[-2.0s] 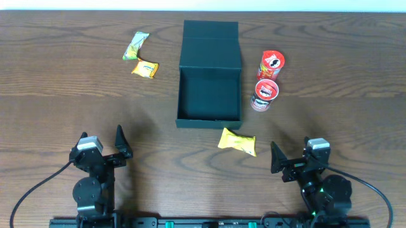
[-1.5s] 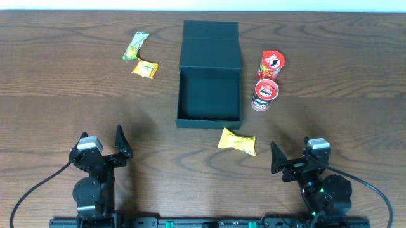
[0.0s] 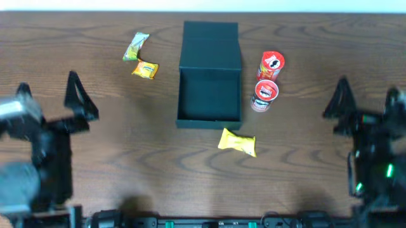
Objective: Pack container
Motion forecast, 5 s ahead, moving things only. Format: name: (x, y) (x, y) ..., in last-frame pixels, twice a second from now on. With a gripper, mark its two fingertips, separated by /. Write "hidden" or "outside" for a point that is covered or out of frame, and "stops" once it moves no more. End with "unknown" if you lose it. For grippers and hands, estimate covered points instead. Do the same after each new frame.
brown Pringles can: (265, 95) (265, 95) (265, 95) (265, 95) (264, 95) (260, 92) (241, 83) (222, 73) (205, 69) (205, 79) (206, 85)
left gripper: (23, 83)/(72, 71) (89, 40)/(108, 61) (129, 52)/(135, 75) (134, 57)/(139, 79) stops
right gripper: (344, 77)/(393, 87) (295, 63)/(311, 43) (257, 73)/(293, 79) (248, 82)/(289, 96) (247, 89)/(283, 101) (250, 88)/(275, 96) (242, 82)/(252, 81) (234, 76)/(230, 66) (226, 74)/(208, 57) (225, 84)/(206, 66) (226, 90)/(208, 71)

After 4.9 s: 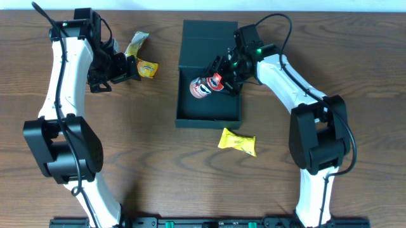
dark green box with open lid: (209, 75) (209, 75) (221, 75) stops
brown Pringles can: (206, 85) (207, 85) (217, 83) (207, 86) (207, 87) (210, 87) (219, 86) (228, 85) stops
right gripper: (226, 90)/(208, 72) (227, 89)/(209, 70) (238, 83)/(221, 64) (234, 75)/(223, 59) (241, 74)/(236, 66) (222, 82)/(218, 79) (232, 80)/(229, 76) (257, 72)/(246, 66) (294, 60)/(262, 52) (296, 66)/(263, 49) (288, 70)/(259, 51)

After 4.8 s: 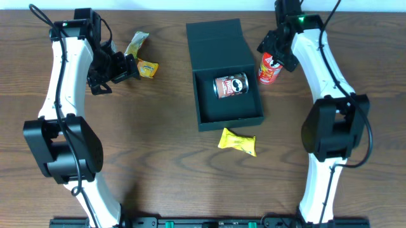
red Pringles can: (270, 67) (270, 67) (276, 65) (274, 67) (249, 83) (235, 99) (230, 105) (217, 106) (212, 108) stops
right gripper: (289, 70)/(259, 50) (285, 70)/(259, 53) (295, 68)/(279, 48) (295, 72)/(284, 50) (271, 83)/(258, 63) (255, 97)/(242, 79) (250, 102)/(237, 84) (242, 97)/(233, 79) (232, 90)/(230, 87) (238, 98)/(236, 95) (244, 107)/(242, 104)

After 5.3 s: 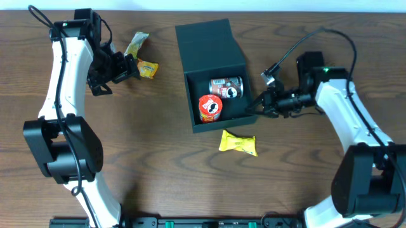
red Pringles can: (210, 108) (210, 108) (210, 108) (210, 108) (210, 108) (212, 108) (221, 108) (214, 109) (207, 110) stops
left gripper: (131, 54)/(140, 77) (134, 54)/(143, 77) (137, 54)/(145, 77) (138, 54)/(146, 77) (138, 54)/(146, 77) (138, 54)/(146, 77) (138, 54)/(146, 77) (140, 55)/(148, 77) stops
right gripper: (248, 112)/(246, 109) (234, 110)/(232, 106) (223, 108)/(221, 104) (222, 108)/(220, 105) (220, 109)/(219, 105) (224, 109)/(223, 105) (233, 108)/(232, 103) (229, 105)/(227, 101) (225, 103)/(223, 99) (221, 107)/(219, 104) (218, 111)/(216, 107)

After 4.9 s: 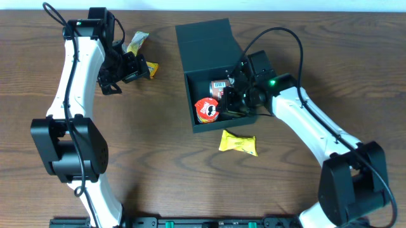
red Pringles can: (207, 110) (208, 110) (211, 110) (220, 109) (228, 109) (229, 109) (233, 109) (238, 108) stops
right gripper: (218, 111)/(217, 107) (219, 112)/(217, 108) (222, 112)/(221, 108) (231, 110)/(229, 105) (235, 108)/(234, 103) (221, 102)/(219, 97) (219, 110)/(215, 106) (215, 113)/(211, 110) (212, 99)/(207, 96) (217, 86)/(212, 83) (222, 73)/(216, 70)

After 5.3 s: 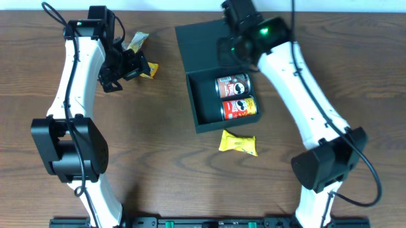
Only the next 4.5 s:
red Pringles can: (239, 108) (239, 108) (239, 108) (230, 109) stops
left gripper: (142, 52)/(150, 73) (175, 68)/(181, 86) (179, 69)/(183, 85) (182, 64)/(185, 81) (181, 61)/(184, 79) (152, 40)/(154, 63) (142, 24)/(141, 50) (145, 29)/(142, 51) (147, 30)/(144, 50) (148, 32)/(146, 53)
right gripper: (225, 65)/(219, 63) (266, 90)/(261, 86) (255, 103)/(251, 99) (247, 103)/(244, 99) (248, 103)/(244, 99) (264, 90)/(260, 86) (270, 85)/(266, 82) (270, 87)/(266, 83) stops

